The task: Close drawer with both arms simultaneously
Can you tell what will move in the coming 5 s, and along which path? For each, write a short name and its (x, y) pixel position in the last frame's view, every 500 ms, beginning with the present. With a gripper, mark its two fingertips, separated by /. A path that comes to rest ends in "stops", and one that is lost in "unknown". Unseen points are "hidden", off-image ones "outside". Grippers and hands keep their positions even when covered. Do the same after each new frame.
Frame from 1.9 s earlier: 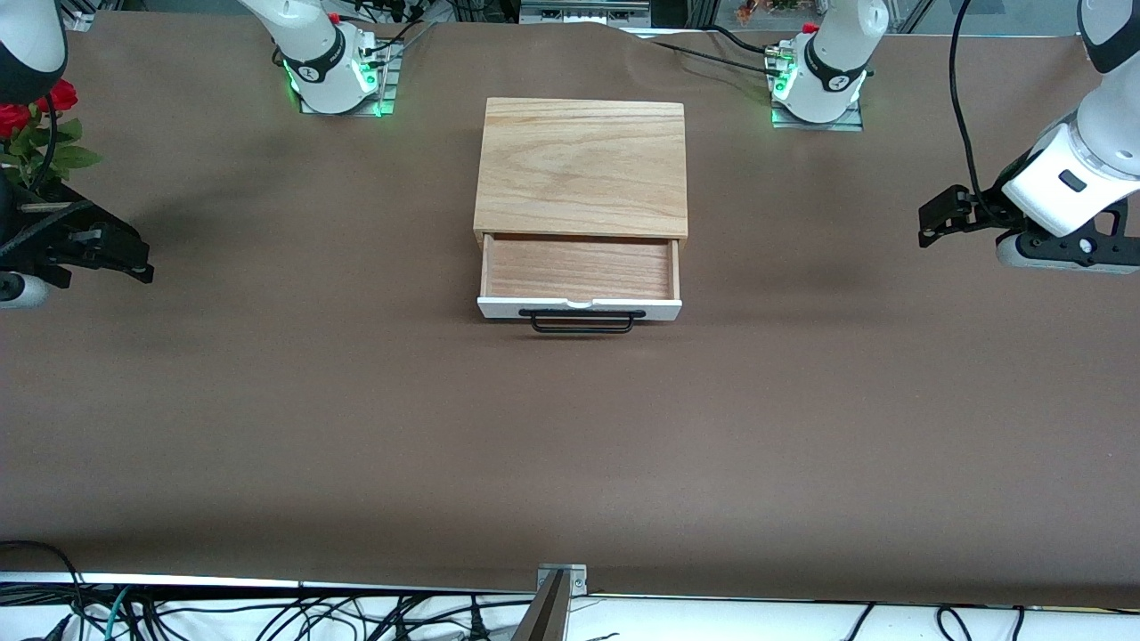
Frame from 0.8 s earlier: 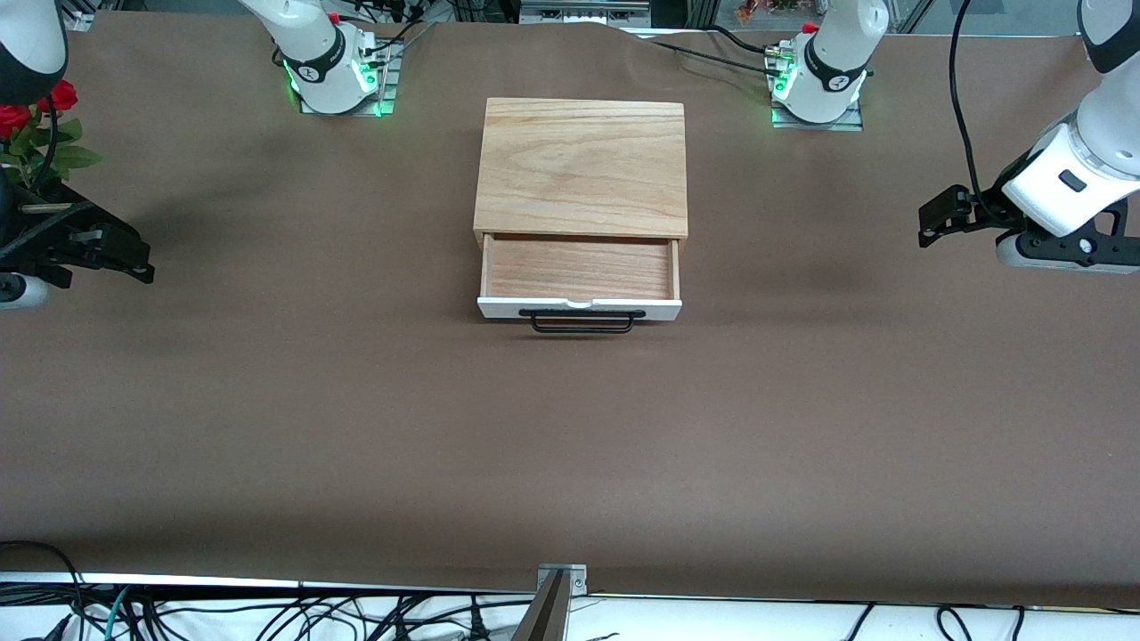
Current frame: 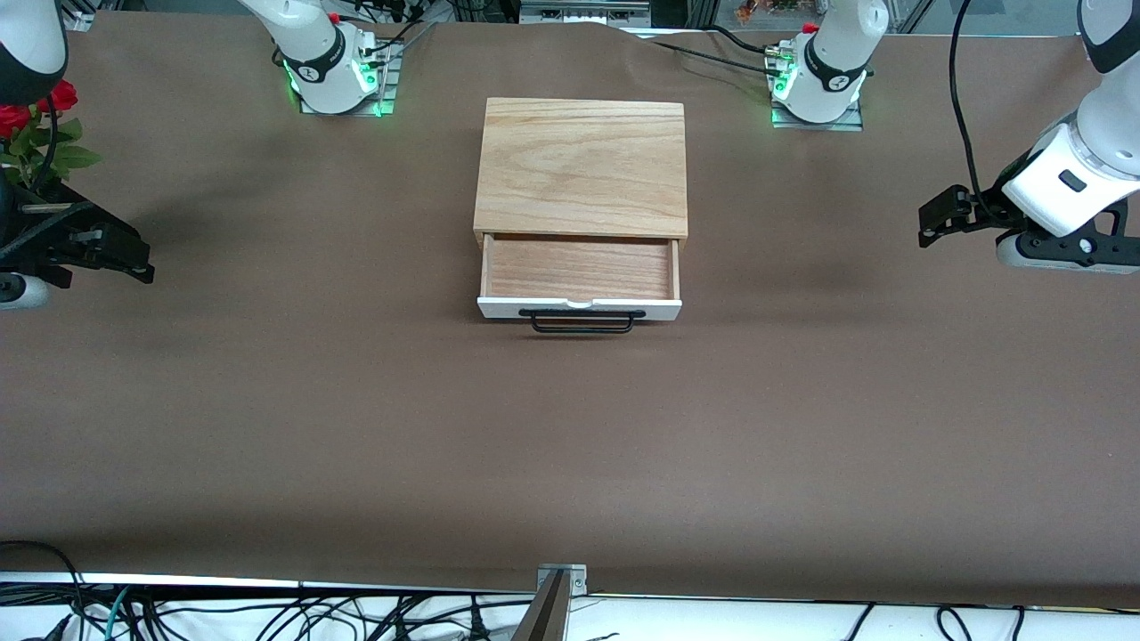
robot's left gripper: (922, 240)/(993, 246) (922, 240)/(993, 246) (922, 240)/(993, 246) (922, 240)/(993, 246) (906, 240)/(975, 247) (828, 266)/(887, 278) (699, 327)/(750, 345) (637, 334)/(685, 353) (607, 320)/(651, 337) (599, 314)/(642, 332) (598, 310)/(641, 328)
robot's right gripper: (73, 283)/(148, 278) (73, 283)/(148, 278) (73, 283)/(148, 278) (73, 283)/(149, 278) (143, 293)/(216, 282) (248, 305)/(314, 284) (384, 349)/(438, 322) (441, 366)/(491, 347) (483, 355)/(530, 340) (498, 337)/(544, 320) (498, 324)/(544, 307)

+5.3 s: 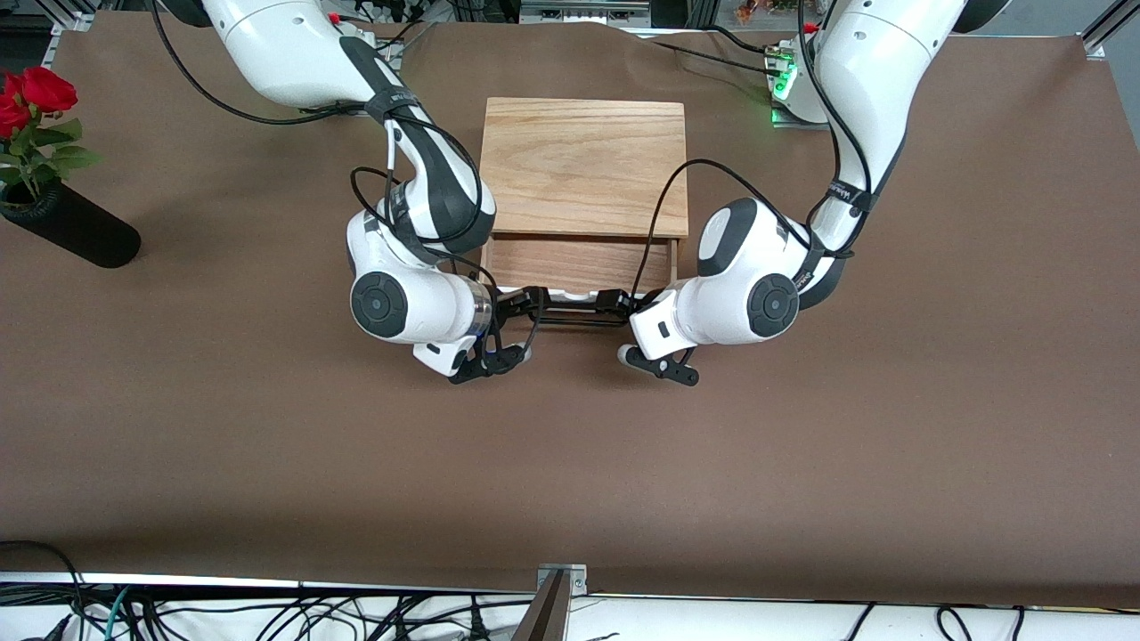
white-front wooden drawer: (579, 258) (579, 246) (579, 234) (581, 224) (581, 214) (581, 207) stops
robot's left gripper: (598, 307)/(641, 324) (602, 294)/(644, 312) (605, 280)/(647, 298) (608, 269)/(650, 287) (611, 258)/(653, 277) (610, 251)/(652, 270) (612, 245)/(654, 264) (616, 247)/(658, 266) (645, 273)/(688, 291) (730, 308)/(781, 327) (864, 297)/(927, 310)
robot's right gripper: (498, 320)/(543, 303) (508, 309)/(553, 290) (515, 293)/(560, 274) (514, 281)/(557, 261) (516, 271)/(560, 250) (518, 264)/(561, 243) (518, 260)/(561, 238) (518, 262)/(561, 240) (516, 282)/(560, 260) (456, 342)/(502, 315) (367, 380)/(417, 351)

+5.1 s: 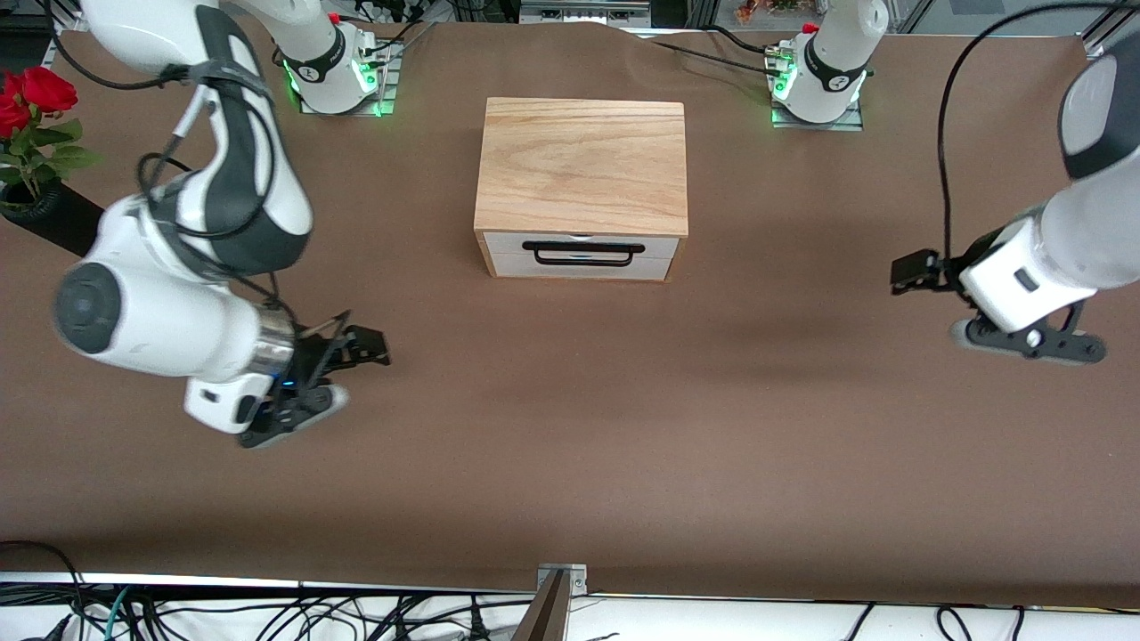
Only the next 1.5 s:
robot's left gripper: (891, 288)/(961, 300) (909, 245)/(986, 254) (919, 233)/(991, 239) (927, 235)/(998, 240)
robot's right gripper: (336, 386)/(388, 359) (174, 386)/(242, 366) (48, 312)/(126, 299) (61, 274)/(133, 267)

